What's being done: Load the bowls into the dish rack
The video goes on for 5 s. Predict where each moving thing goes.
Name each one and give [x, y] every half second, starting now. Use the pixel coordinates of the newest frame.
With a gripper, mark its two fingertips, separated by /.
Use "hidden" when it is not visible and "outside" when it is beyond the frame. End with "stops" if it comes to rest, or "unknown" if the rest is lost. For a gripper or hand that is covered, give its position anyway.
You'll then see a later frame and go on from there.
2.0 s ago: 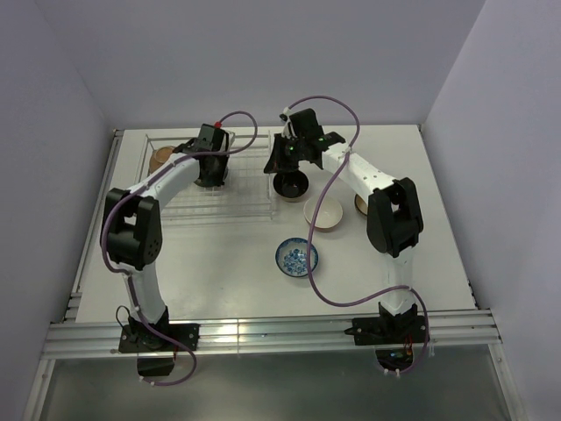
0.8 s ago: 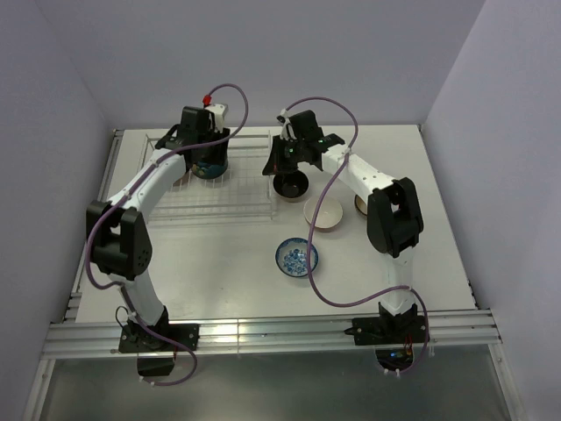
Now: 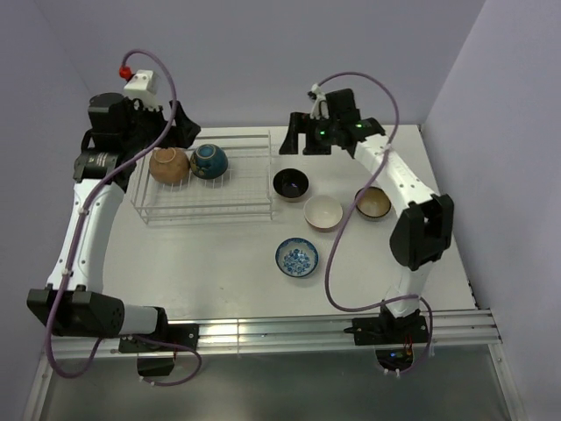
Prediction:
red bowl with white interior: [323, 213] [323, 213] [323, 213] [323, 213] [323, 213] [320, 182] [313, 175] [308, 172] [304, 175] [299, 178] [296, 178]
robot's left gripper: [169, 123]/[199, 127] [171, 134]/[198, 141] [190, 162]/[210, 170] [196, 172]/[214, 181] [195, 170]/[214, 176] [191, 151]/[212, 156] [240, 150]/[254, 152] [276, 174]/[287, 172] [282, 180]/[294, 174] stops
robot's right gripper: [281, 151]/[303, 152] [336, 144]/[361, 140] [336, 188]/[354, 179] [330, 213]/[345, 202] [333, 212]/[334, 211] [327, 184]/[329, 184] [317, 165]/[318, 164] [312, 168]/[313, 168] [306, 174]/[307, 174] [302, 176]/[303, 176] [300, 176]/[301, 176]

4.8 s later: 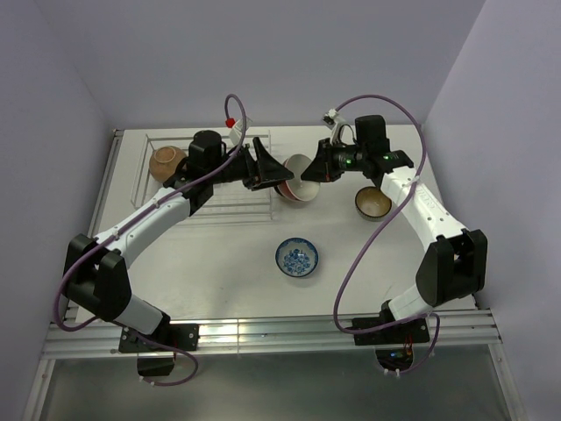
red bowl with white interior: [299, 178] [286, 178] [271, 176] [255, 166] [238, 157] [229, 151] [233, 153] [237, 155] [241, 155] [245, 157] [245, 160]
robot's left gripper: [283, 181]/[293, 175] [274, 178]/[284, 170] [256, 182]/[264, 170] [231, 166]/[241, 155] [219, 145]/[234, 140] [217, 149]/[233, 147] [224, 148]/[242, 152] [229, 152]/[246, 163] [234, 146]/[247, 161] [240, 146]/[250, 165] [240, 151]/[245, 172]
robot's right gripper: [301, 176]/[302, 176] [293, 174]/[295, 174] [284, 173]/[291, 171] [278, 169]/[288, 169] [270, 172]/[280, 173] [268, 177]/[278, 179] [268, 180]/[276, 182] [267, 179]/[275, 182] [266, 181]/[273, 183] [267, 181]/[272, 183] [268, 181]/[268, 181]

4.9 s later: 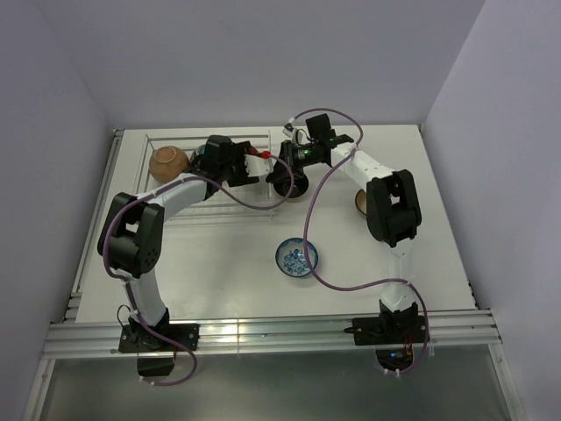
robot's left gripper: [240, 151]/[245, 172] [240, 152]/[244, 173] [244, 148]/[248, 175] [245, 153]/[249, 180] [245, 153]/[250, 174] [245, 150]/[251, 169] [246, 142]/[254, 164] [236, 116]/[256, 141] [197, 119]/[223, 132] [161, 141]/[184, 141] [143, 161]/[167, 159]
robot's right gripper: [268, 181]/[268, 181] [268, 181]/[268, 182] [268, 181]/[268, 182] [268, 181]/[269, 182] [268, 181]/[269, 182] [268, 182]/[269, 182] [268, 182]/[269, 182] [267, 180]/[280, 185] [300, 155]/[311, 159] [324, 171]/[338, 172] [303, 180]/[315, 180]

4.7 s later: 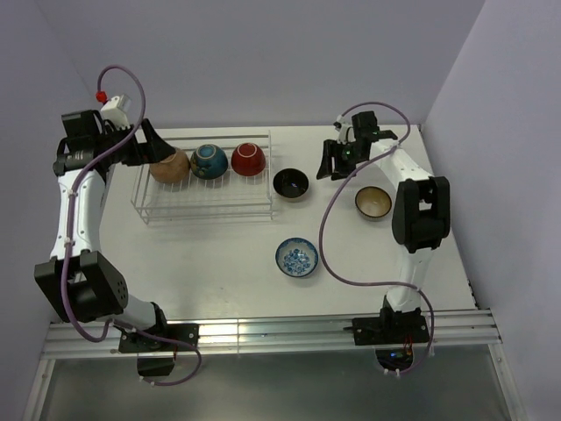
beige bowl with black interior: [290, 184] [290, 184] [301, 182] [318, 172] [302, 144] [259, 149] [243, 160] [241, 162] [239, 163] [238, 163] [227, 166]
robot's left gripper: [151, 152]/[175, 150] [145, 167]/[169, 165] [147, 168]/[172, 167] [160, 157]/[184, 159] [198, 135]/[217, 140] [210, 152]/[223, 147] [218, 170]/[225, 161] [222, 170]/[228, 161] [225, 173]/[231, 163] [226, 173]/[231, 164] [217, 177]/[224, 166]
robot's right gripper: [317, 178]/[331, 179] [298, 180]/[308, 179] [303, 186]/[303, 186] [333, 174]/[334, 174] [319, 140]/[320, 140] [258, 150]/[259, 149] [245, 160]/[246, 160] [243, 162]/[244, 161] [242, 163]/[243, 163] [242, 163]/[243, 163] [229, 167]/[239, 166]

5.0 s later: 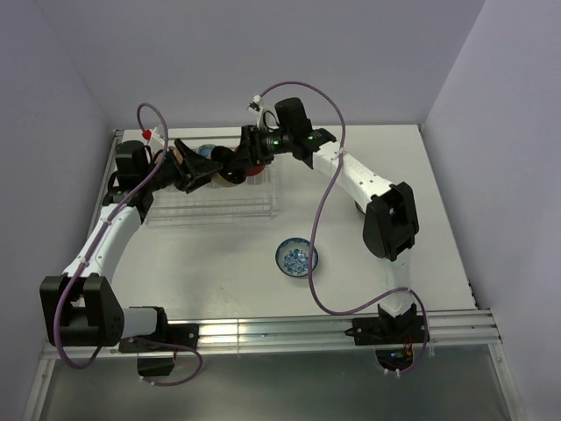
beige bowl with black interior: [226, 167] [193, 172] [168, 176] [155, 177] [154, 179] [158, 187] [161, 193] [162, 195] stops
robot's left gripper: [213, 176]/[221, 166] [182, 178]/[197, 168] [156, 181]/[177, 175] [141, 179]/[164, 176] [144, 176]/[168, 179] [149, 181]/[171, 186] [148, 190]/[169, 198] [148, 192]/[169, 200] [150, 192]/[170, 201] [151, 191]/[178, 202] [156, 189]/[184, 200]
robot's right gripper: [229, 167]/[239, 165] [242, 164]/[256, 163] [261, 166]/[278, 167] [262, 170]/[277, 172] [262, 176]/[275, 178] [265, 177]/[271, 178] stops

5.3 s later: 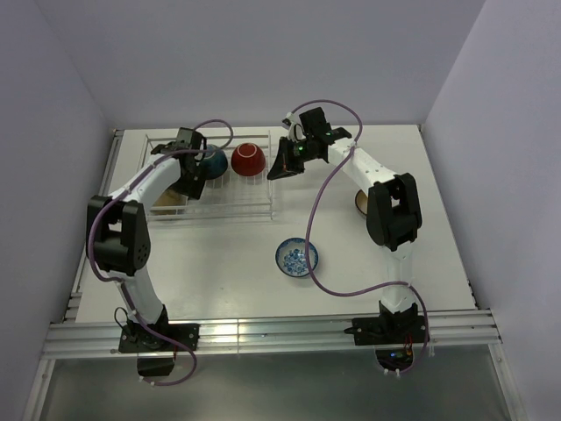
tan bowl with dark rim: [373, 203] [373, 203] [373, 203] [373, 203] [373, 203] [373, 202] [370, 186] [341, 153] [265, 165] [250, 167] [243, 168]
robot's left gripper: [160, 187]/[188, 197] [158, 165]/[189, 171] [166, 141]/[195, 144] [185, 133]/[207, 136] [191, 166]/[207, 165] [186, 166]/[206, 165] [171, 151]/[198, 150] [172, 115]/[198, 116] [205, 162]/[218, 155] [215, 176]/[222, 163] [223, 179]/[230, 166]
robot's right gripper: [268, 179]/[268, 179] [260, 179]/[276, 181] [287, 166]/[306, 168] [370, 183]/[391, 184] [385, 205]/[400, 206] [386, 205]/[390, 206] [384, 201]/[384, 201] [353, 141]/[353, 141] [273, 160]/[273, 160] [253, 164]/[253, 164] [248, 167]/[248, 167]

